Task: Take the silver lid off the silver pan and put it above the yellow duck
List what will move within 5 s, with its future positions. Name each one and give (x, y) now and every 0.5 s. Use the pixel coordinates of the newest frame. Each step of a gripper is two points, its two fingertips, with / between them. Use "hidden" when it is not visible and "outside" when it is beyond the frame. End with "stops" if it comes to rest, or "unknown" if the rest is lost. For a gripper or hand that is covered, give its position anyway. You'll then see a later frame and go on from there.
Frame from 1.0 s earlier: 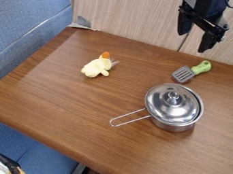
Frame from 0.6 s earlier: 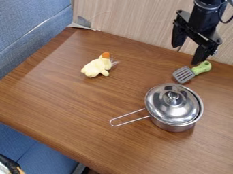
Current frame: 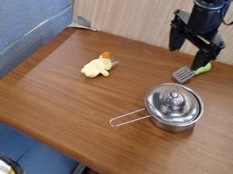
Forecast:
silver lid: (173, 104) (173, 104) (172, 104) (171, 104) (170, 105) (165, 88) (144, 54) (125, 45) (113, 46) (100, 46) (96, 47)
yellow plush duck: (97, 66) (97, 66) (97, 66) (97, 66) (97, 66) (97, 66) (97, 66) (96, 65) (96, 63) (95, 61) (92, 60)
black robot gripper: (172, 50)/(194, 69) (169, 72)/(191, 92) (167, 86)/(187, 105) (167, 91)/(182, 105) (167, 96)/(177, 104) (162, 81)/(170, 87) (141, 47)/(150, 52) (122, 38)/(131, 41) (110, 40)/(118, 42) (97, 41)/(105, 43) (90, 41)/(101, 43)

